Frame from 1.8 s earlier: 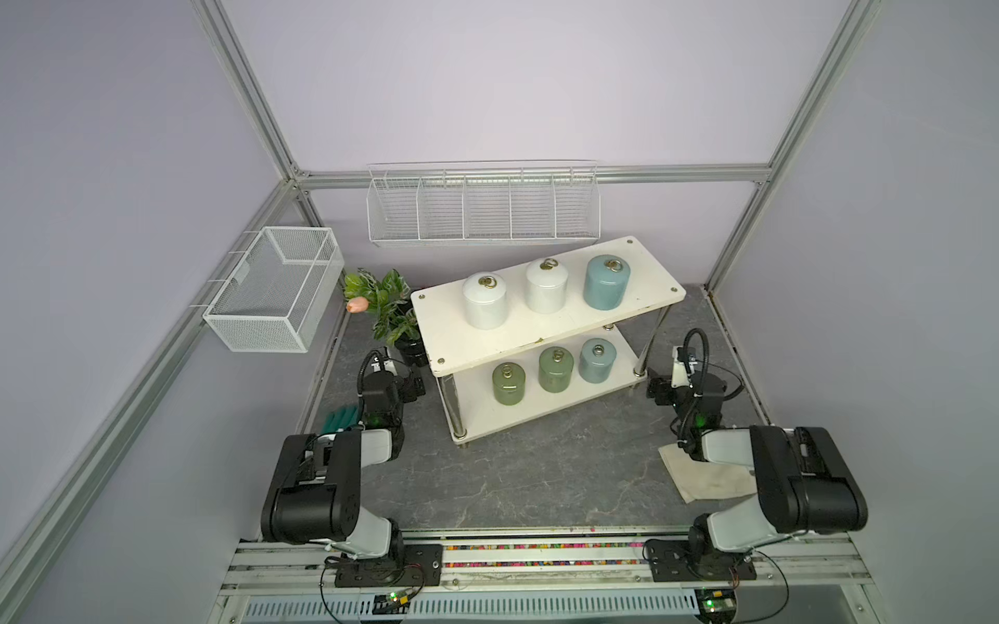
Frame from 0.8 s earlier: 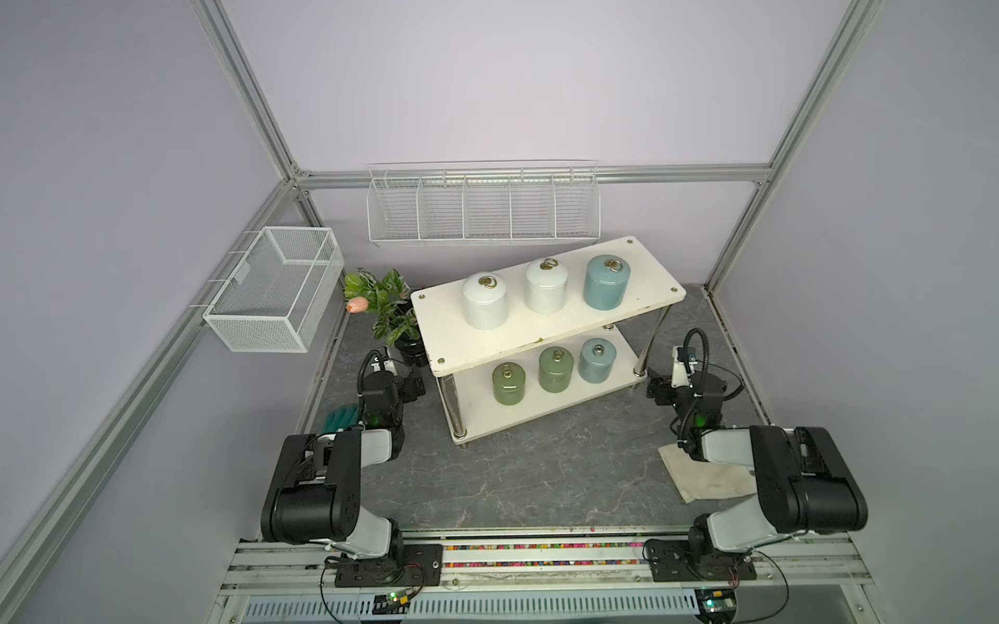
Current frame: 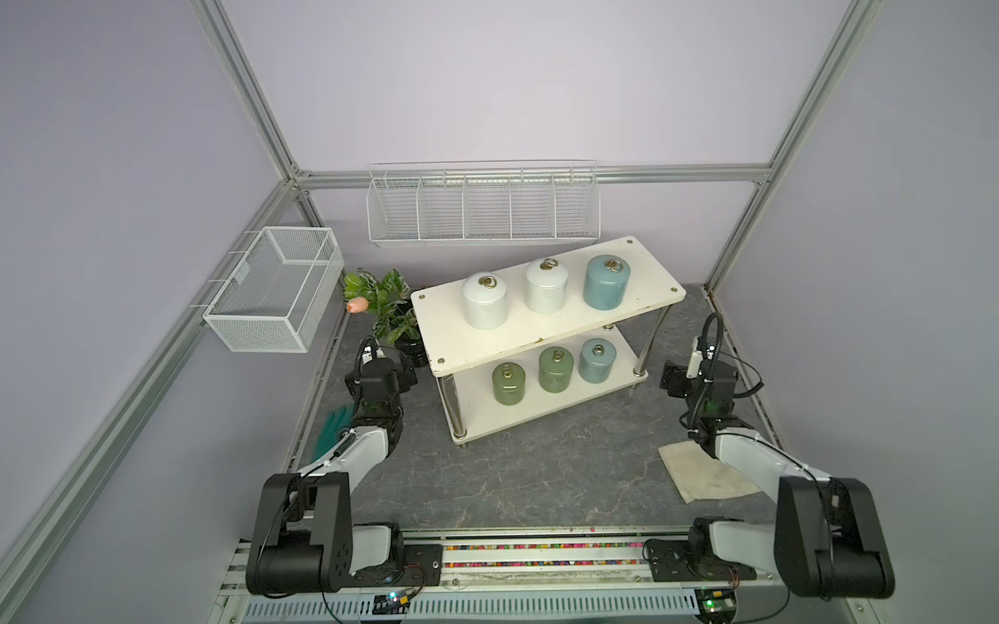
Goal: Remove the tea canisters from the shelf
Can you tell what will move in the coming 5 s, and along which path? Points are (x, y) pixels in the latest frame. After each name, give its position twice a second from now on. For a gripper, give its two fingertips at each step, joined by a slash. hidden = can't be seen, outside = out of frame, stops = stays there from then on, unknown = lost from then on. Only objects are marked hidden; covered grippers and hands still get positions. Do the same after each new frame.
robot's left gripper: (360, 370)/(400, 358) (347, 386)/(388, 364) (343, 377)/(386, 350) (358, 350)/(403, 331) (401, 330)/(442, 326) (411, 323)/(450, 324) (413, 319)/(451, 322) (414, 317)/(452, 320) stops
robot's right gripper: (667, 362)/(703, 367) (683, 370)/(721, 383) (673, 379)/(712, 390) (658, 379)/(698, 386) (650, 375)/(692, 378) (626, 377)/(669, 371) (600, 362)/(643, 348) (604, 337)/(649, 322) (594, 310)/(638, 297) (586, 308)/(628, 296) (580, 298)/(621, 289)

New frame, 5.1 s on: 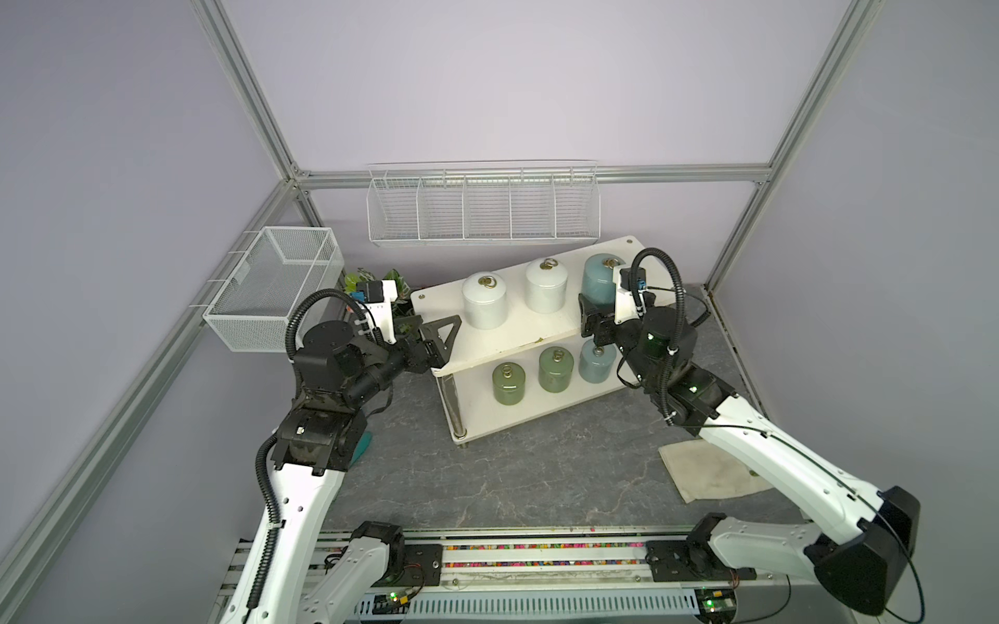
large blue tea canister: (604, 279) (604, 279) (603, 278) (602, 278) (605, 278) (614, 284) (627, 294) (639, 304) (650, 329) (652, 364) (647, 387)
robot's left gripper: (422, 318)/(458, 320) (422, 318)/(459, 320) (422, 318)/(459, 320) (422, 318)/(459, 320) (423, 317)/(460, 320) (424, 317)/(461, 319) (424, 317)/(461, 319) (425, 317)/(462, 319) (426, 313)/(462, 314) (427, 309)/(464, 309) (442, 319)/(480, 324)
robot's right gripper: (580, 296)/(621, 287) (581, 288)/(622, 280) (579, 282)/(620, 275) (579, 280)/(622, 273) (582, 278)/(618, 272) (589, 284)/(627, 277) (604, 296)/(642, 288) (615, 303)/(655, 296) (627, 329)/(666, 322) (630, 362)/(667, 357) (628, 388)/(661, 384)

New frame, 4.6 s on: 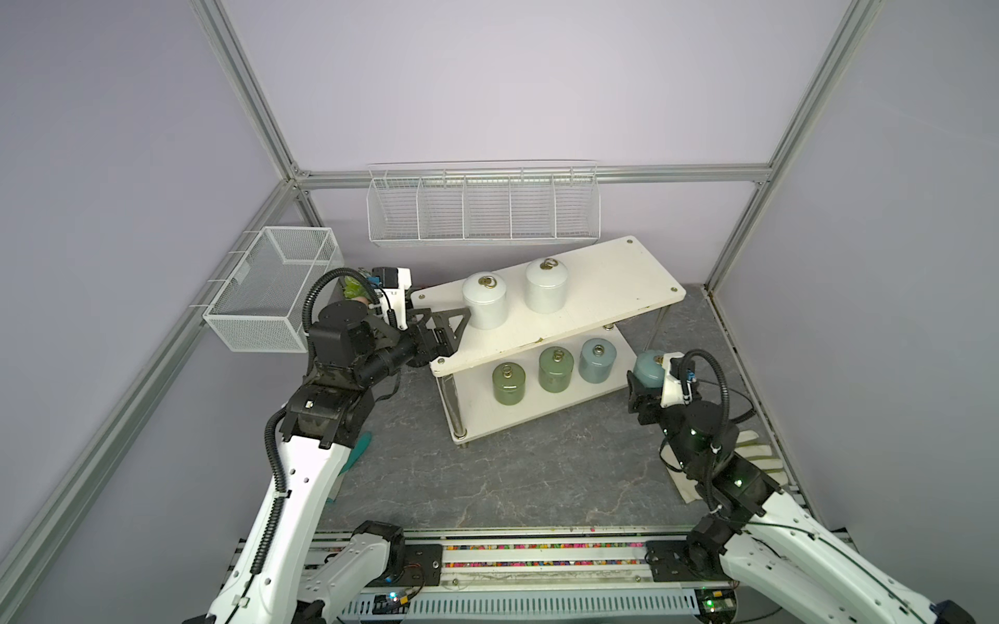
large blue tea canister: (652, 373) (645, 392) (635, 408) (623, 416) (616, 422) (611, 424) (609, 428) (609, 429) (609, 429) (609, 429) hidden
robot's left gripper: (431, 312)/(468, 313) (446, 320)/(484, 326) (446, 326)/(486, 333) (443, 328)/(484, 336) (441, 331)/(482, 338) (439, 332)/(481, 340) (435, 333)/(477, 341) (432, 333)/(475, 342) (430, 334)/(473, 344) (430, 332)/(474, 341) (419, 333)/(466, 341)
robot's right gripper: (630, 372)/(665, 368) (626, 393)/(659, 390) (615, 405)/(646, 401) (606, 420)/(636, 415) (601, 424)/(630, 420) (591, 425)/(621, 424) (587, 434)/(621, 432) (588, 438)/(623, 433) (614, 427)/(650, 426) (588, 413)/(626, 403) (559, 389)/(602, 371)

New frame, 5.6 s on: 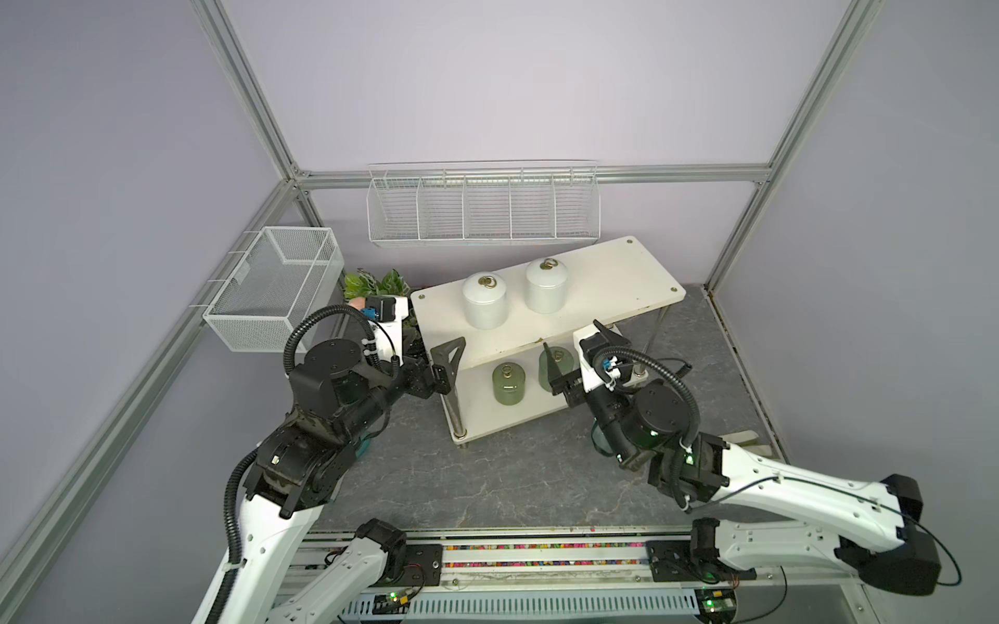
robot's right gripper: (546, 344)/(593, 323) (541, 314)/(586, 293) (527, 304)/(567, 284) (523, 296)/(562, 279) (524, 290)/(563, 275) (520, 282)/(560, 268) (519, 279)/(560, 267) (520, 278)/(560, 266) (523, 277)/(557, 267) (525, 281)/(560, 269) (538, 287)/(574, 273)

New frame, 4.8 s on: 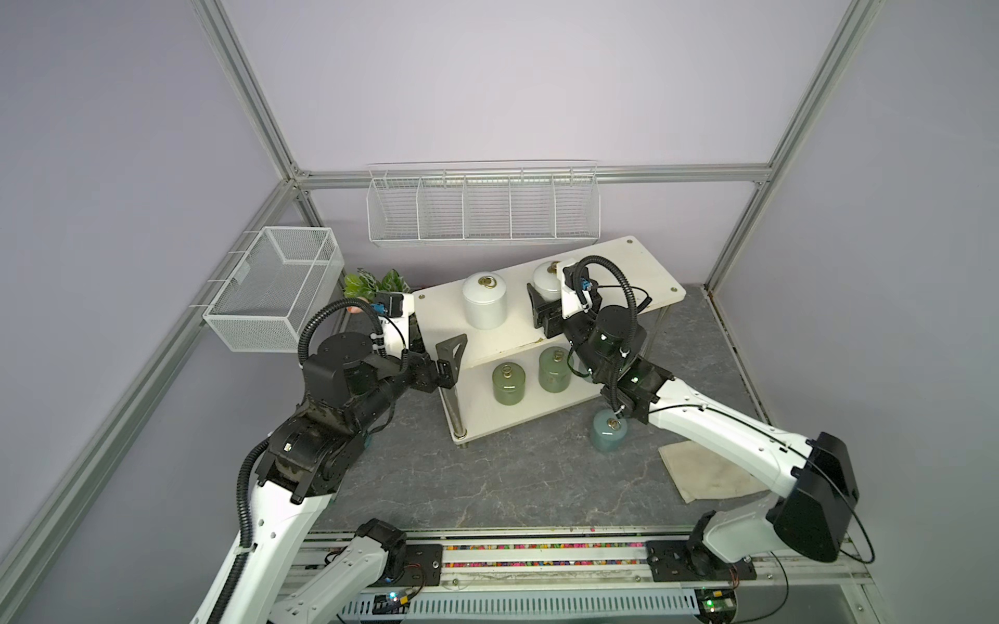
white tea canister: (553, 285) (580, 294) (620, 314) (647, 343) (663, 372) (670, 395) (668, 402) (662, 406) (661, 409) (660, 413) (653, 418)
robot's right gripper: (529, 284)/(564, 271) (555, 287)/(592, 275) (594, 304)/(634, 294) (620, 340)/(660, 334) (641, 367)/(679, 366) (652, 386)/(688, 391) (654, 393)/(688, 401) (650, 395)/(681, 406) (653, 398)/(684, 411) (647, 404)/(677, 417) (643, 402)/(671, 417)

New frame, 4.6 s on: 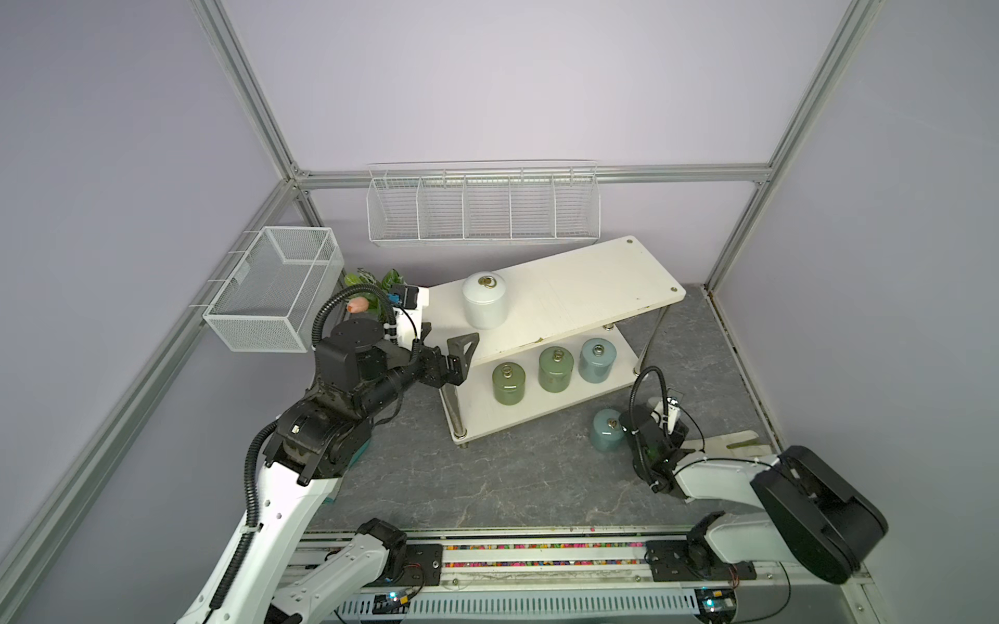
white tea canister: (659, 415) (652, 419) (645, 423) (640, 424) (640, 424) hidden hidden (640, 424) stops
robot's left gripper: (432, 327)/(477, 338) (432, 327)/(477, 338) (427, 328)/(474, 340) (426, 329)/(472, 342) (425, 329)/(472, 341) (424, 328)/(471, 341) (419, 328)/(467, 340) (420, 329)/(467, 340) (437, 321)/(482, 333) (456, 310)/(501, 326) (467, 302)/(511, 319)
robot's right gripper: (645, 405)/(674, 419) (642, 402)/(671, 417) (630, 405)/(662, 419) (627, 407)/(664, 424) (628, 407)/(662, 422) (631, 394)/(667, 409) (633, 376)/(672, 388) (629, 380)/(671, 384) (630, 375)/(673, 377) stops

